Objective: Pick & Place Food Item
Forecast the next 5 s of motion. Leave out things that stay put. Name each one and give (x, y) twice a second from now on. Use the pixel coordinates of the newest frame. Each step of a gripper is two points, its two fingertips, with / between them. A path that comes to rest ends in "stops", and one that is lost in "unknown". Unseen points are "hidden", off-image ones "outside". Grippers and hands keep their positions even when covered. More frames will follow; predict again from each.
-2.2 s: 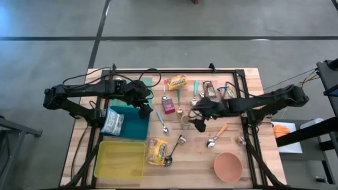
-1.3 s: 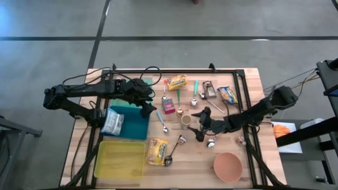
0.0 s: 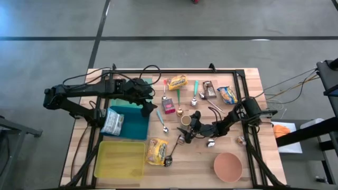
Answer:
spice jar with wooden lid: (186, 122) (187, 123) (189, 123) (192, 122) (190, 120) (189, 118) (188, 118) (187, 120) (185, 121) (184, 122) (176, 114)
robot's left gripper: (153, 98)/(157, 107) (153, 100)/(157, 109) (166, 103)/(164, 115) (173, 103)/(174, 111) (181, 110)/(181, 118) (185, 108)/(184, 118) (187, 108)/(187, 119) (190, 111)/(188, 121) (189, 114)/(187, 124) (187, 115)/(185, 125) (179, 107)/(178, 116)
robot's right gripper: (177, 127)/(182, 117) (179, 127)/(182, 119) (181, 130)/(183, 122) (185, 129)/(186, 120) (183, 125)/(184, 117) (182, 123)/(183, 115) (181, 123)/(182, 115) (180, 123)/(180, 115) stops

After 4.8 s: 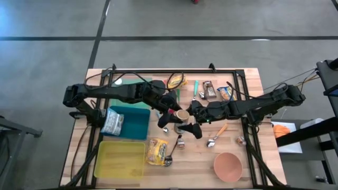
spice jar with wooden lid: (181, 121) (170, 103) hidden hidden (125, 82) (125, 82) (126, 81) (124, 82) (125, 80) (127, 78) (130, 79)
robot's left gripper: (184, 113)/(182, 123) (169, 93)/(171, 102) (147, 78)/(154, 84) (127, 77)/(136, 79) (124, 78)/(133, 79) (122, 79)/(131, 79) (122, 79)/(130, 80) (124, 81)/(133, 83) (122, 77)/(131, 79) (121, 74)/(130, 76) (125, 78)/(134, 79)
robot's right gripper: (178, 126)/(179, 115) (182, 118)/(186, 107) (187, 115)/(191, 104) (188, 116)/(192, 105) (188, 116)/(192, 105) (188, 116)/(192, 105) (188, 116)/(192, 105) (188, 116)/(192, 105) (188, 117)/(192, 106) stops

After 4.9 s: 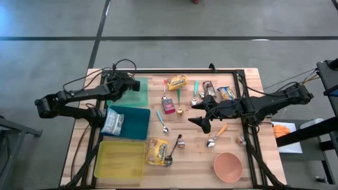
spice jar with wooden lid: (129, 79) (136, 80) (141, 81) (141, 82) (141, 82) hidden hidden hidden hidden hidden hidden
robot's left gripper: (124, 77)/(133, 79) (134, 77)/(142, 79) (139, 78)/(147, 80) (138, 80)/(147, 82) (137, 78)/(148, 80) (147, 84)/(156, 87) (151, 84)/(159, 88) (151, 86)/(159, 90) stops
robot's right gripper: (188, 119)/(191, 108) (188, 119)/(191, 107) (188, 120)/(191, 109) (188, 120)/(191, 108) (188, 120)/(191, 108) (190, 104)/(197, 94) (211, 94)/(223, 88) (219, 105)/(227, 100) (222, 105)/(228, 101) (224, 105)/(230, 101) (226, 103)/(228, 102)

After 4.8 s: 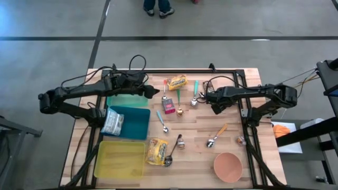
blue and yellow snack bag: hidden hidden (217, 98) (210, 99) (200, 108) (191, 118) (182, 125) (179, 127) (176, 127) stops
robot's left gripper: (152, 88)/(160, 91) (152, 88)/(160, 91) (152, 88)/(159, 91) (160, 89)/(164, 94) (170, 89)/(171, 101) (173, 99)/(170, 114) (172, 106)/(168, 120) (171, 112)/(165, 125) (170, 115)/(165, 125) (167, 121)/(167, 121) (166, 121)/(166, 121)
robot's right gripper: (225, 104)/(230, 101) (225, 102)/(225, 102) (218, 100)/(218, 100) (213, 99)/(213, 99) (203, 108)/(203, 108) (194, 120)/(194, 120) (185, 125)/(185, 125) (179, 127)/(179, 127) stops

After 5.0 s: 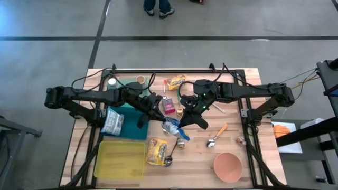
blue and yellow snack bag: (175, 128) (171, 124) (166, 120) (156, 117) (140, 116) (131, 121) (128, 123) (126, 123) (125, 121) stops
robot's left gripper: (166, 121)/(166, 121) (164, 122)/(164, 122) (161, 118)/(161, 118) (152, 115)/(152, 115) (137, 114)/(137, 114) (128, 118)/(128, 118) (122, 119)/(122, 119) (120, 121)/(120, 121) (119, 117)/(119, 117) (120, 114)/(120, 114) (118, 121)/(118, 121)
robot's right gripper: (178, 126)/(178, 126) (181, 127)/(180, 125) (180, 122)/(180, 116) (186, 113)/(188, 106) (193, 104)/(197, 97) (196, 106)/(200, 99) (196, 107)/(200, 100) stops

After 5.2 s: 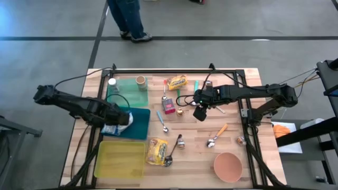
long silver spoon: (211, 102) (211, 102) (211, 102) (211, 102) (211, 102) (211, 102) (210, 103) (209, 104) (201, 103) (190, 102) (181, 106)
robot's left gripper: (118, 123)/(118, 123) (116, 123)/(116, 123) (113, 126)/(116, 126) (114, 123)/(122, 124) (129, 119)/(136, 120) (139, 119)/(144, 120) (139, 119)/(145, 121) (139, 119)/(145, 121) (143, 117)/(149, 118) (163, 109)/(167, 110) (171, 103)/(175, 105)
robot's right gripper: (196, 109)/(200, 102) (196, 110)/(200, 103) (196, 110)/(200, 103) (197, 109)/(201, 103) (208, 104)/(213, 99) (209, 106)/(213, 101) (208, 109)/(212, 104) (208, 106)/(208, 105) (203, 106)/(203, 106) (188, 102)/(188, 102) (180, 106)/(180, 106)

